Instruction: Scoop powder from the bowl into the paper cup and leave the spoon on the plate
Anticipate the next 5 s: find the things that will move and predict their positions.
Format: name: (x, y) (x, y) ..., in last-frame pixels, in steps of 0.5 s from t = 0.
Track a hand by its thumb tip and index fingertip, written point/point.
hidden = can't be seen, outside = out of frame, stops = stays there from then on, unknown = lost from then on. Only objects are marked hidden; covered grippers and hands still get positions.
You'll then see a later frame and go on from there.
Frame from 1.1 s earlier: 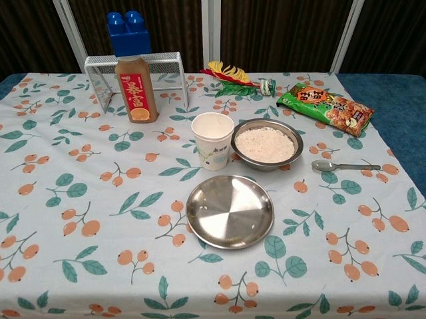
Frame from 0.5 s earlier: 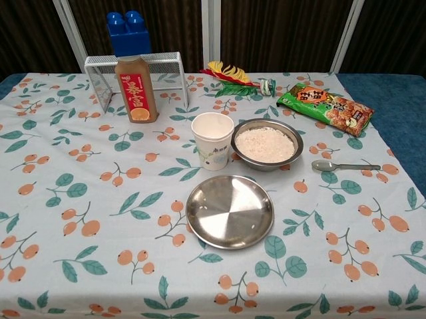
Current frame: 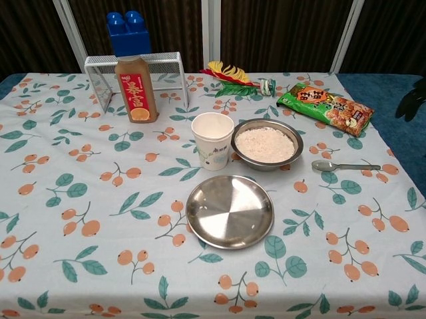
metal spoon: (345, 166) (345, 166) (345, 166) (345, 166) (346, 164) (344, 148) (329, 110) (294, 125) (280, 133) (285, 131) (288, 110)
five-fingered robot hand: (425, 144)/(407, 120) (373, 167)/(369, 148) (361, 175)/(360, 160) (360, 172)/(363, 163) (359, 169)/(365, 163) (360, 152)/(364, 147) (344, 107)/(335, 105) (307, 120)/(300, 119) (289, 131)/(283, 129) (295, 130)/(288, 127) (300, 110)/(292, 106)

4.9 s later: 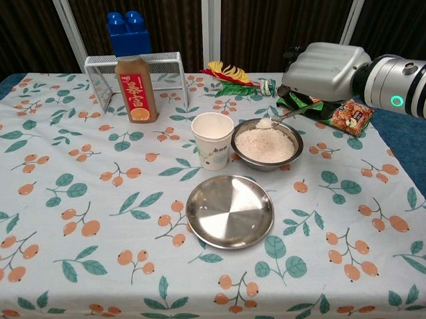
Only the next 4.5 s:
metal spoon: (294, 113) (264, 96) (242, 103) (227, 106) (226, 102) (234, 98) (239, 127) (237, 184) (245, 205) (245, 205)
five-fingered robot hand: (306, 114)/(298, 110) (278, 96)/(269, 91) (256, 97)/(248, 96) (237, 98)/(229, 97) (236, 92)/(228, 92) (249, 88)/(241, 88) (256, 120)/(247, 117) (254, 177)/(240, 170) (261, 187)/(226, 168) outside

